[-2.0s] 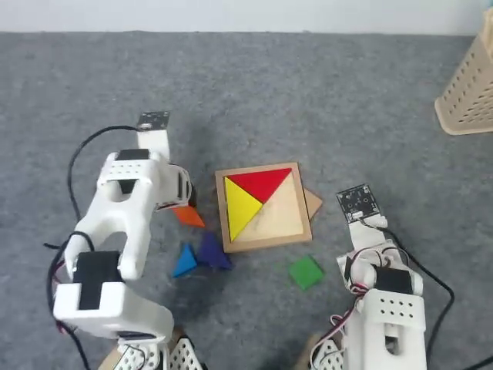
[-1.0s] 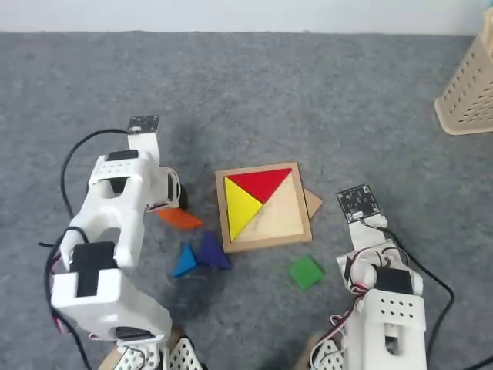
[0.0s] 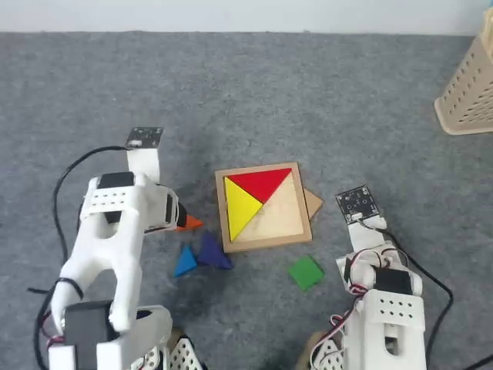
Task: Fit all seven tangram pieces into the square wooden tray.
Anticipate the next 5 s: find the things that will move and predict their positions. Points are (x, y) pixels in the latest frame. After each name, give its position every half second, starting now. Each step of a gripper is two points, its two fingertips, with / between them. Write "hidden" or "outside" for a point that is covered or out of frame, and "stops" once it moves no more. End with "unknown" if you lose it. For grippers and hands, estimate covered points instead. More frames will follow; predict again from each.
orange parallelogram piece: (178, 220) (173, 224) (172, 224) (173, 225) (174, 225) (174, 222) (168, 203) (169, 207) (171, 214) (171, 216) (169, 218)
left gripper: (166, 224)/(183, 225) (163, 216)/(179, 218) (157, 202)/(174, 204) (161, 205)/(176, 212) (167, 212)/(179, 227) (170, 214)/(182, 234) (166, 194)/(176, 212) (166, 194)/(178, 212) (165, 199)/(182, 215) (166, 207)/(184, 222) (166, 210)/(185, 225)

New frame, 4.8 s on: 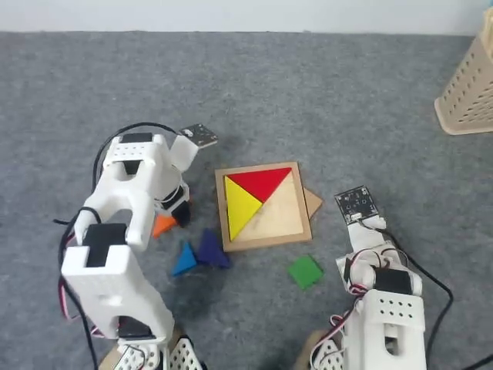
orange parallelogram piece: (170, 217) (168, 219) (169, 220) (166, 214) (164, 211) (167, 213) (171, 207) (199, 200) (245, 197) (282, 190) (284, 195)
left gripper: (166, 210)/(184, 225) (165, 210)/(186, 225) (162, 214)/(183, 229) (159, 204)/(181, 217) (158, 204)/(181, 218) (160, 212)/(181, 225) (164, 205)/(182, 216) (193, 197)/(210, 208) (238, 192)/(255, 203) (274, 186)/(292, 196) (259, 179)/(280, 188)

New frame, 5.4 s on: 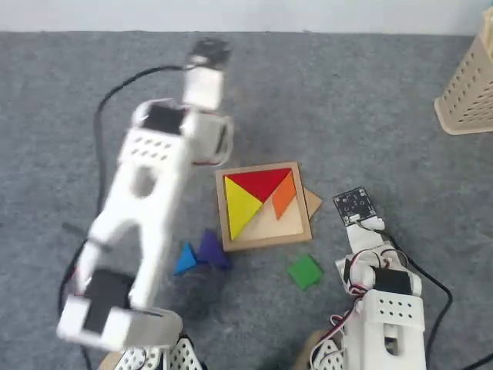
orange parallelogram piece: (284, 196) (284, 196) (284, 197) (283, 199) (281, 207) (276, 214) (275, 218) (268, 226) (257, 230) stops
left gripper: (199, 160)/(219, 165) (176, 182)/(196, 183) (154, 203)/(174, 202) (140, 216)/(160, 213) (140, 216)/(160, 213) (140, 216)/(160, 213) (140, 216)/(160, 213) (140, 216)/(160, 212) (141, 215)/(161, 212) stops
right gripper: (351, 284)/(360, 281) (325, 251)/(334, 247) (298, 218)/(307, 214) (282, 200)/(291, 195) (280, 207)/(288, 202) (276, 214)/(284, 210) (275, 219)/(284, 214) (265, 231)/(273, 226) (259, 235)/(266, 229) (279, 226)/(287, 221) (307, 216)/(318, 211)

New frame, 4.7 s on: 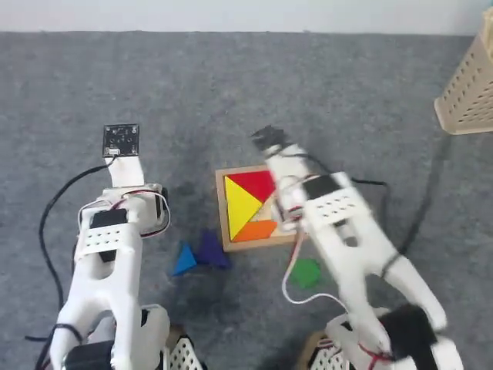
right gripper: (287, 224)/(295, 219) (321, 210)/(333, 206) (312, 208)/(327, 202) (303, 206)/(320, 198) (315, 206)/(331, 200) (317, 207)/(331, 199) (317, 206)/(330, 197) (320, 202)/(334, 193) (273, 212)/(283, 200) (267, 218)/(272, 204) (265, 221)/(268, 205)

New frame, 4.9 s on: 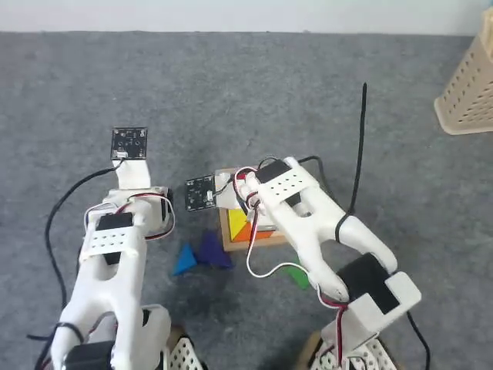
left gripper: (147, 219)/(167, 216) (147, 219)/(167, 216) (147, 219)/(167, 216) (147, 219)/(167, 216) (147, 219)/(167, 216) (146, 218)/(167, 217) (156, 227)/(176, 237) (161, 225)/(182, 232) (164, 224)/(186, 229) stops
right gripper: (265, 220)/(268, 205) (266, 221)/(268, 203) (277, 203)/(285, 194) (267, 215)/(274, 207) (265, 212)/(273, 205) (310, 227)/(320, 224) (337, 278)/(350, 274) (315, 283)/(331, 274) (299, 285)/(318, 271) (294, 286)/(314, 267) (297, 284)/(316, 266)

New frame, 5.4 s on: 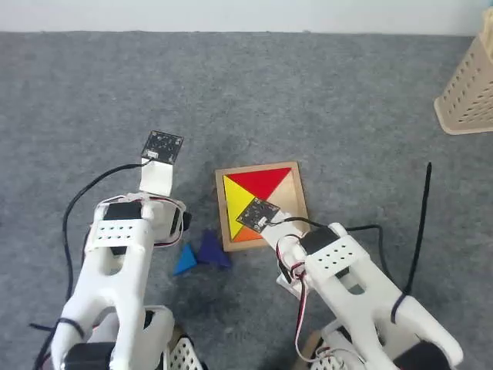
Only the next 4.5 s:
right gripper: (297, 282)/(316, 264) (297, 283)/(315, 265) (293, 252)/(310, 234) (289, 222)/(305, 203) (283, 205)/(298, 186) (277, 208)/(292, 189) (275, 211)/(290, 191) (275, 211)/(292, 190) (280, 204)/(297, 186) (301, 218)/(320, 205)

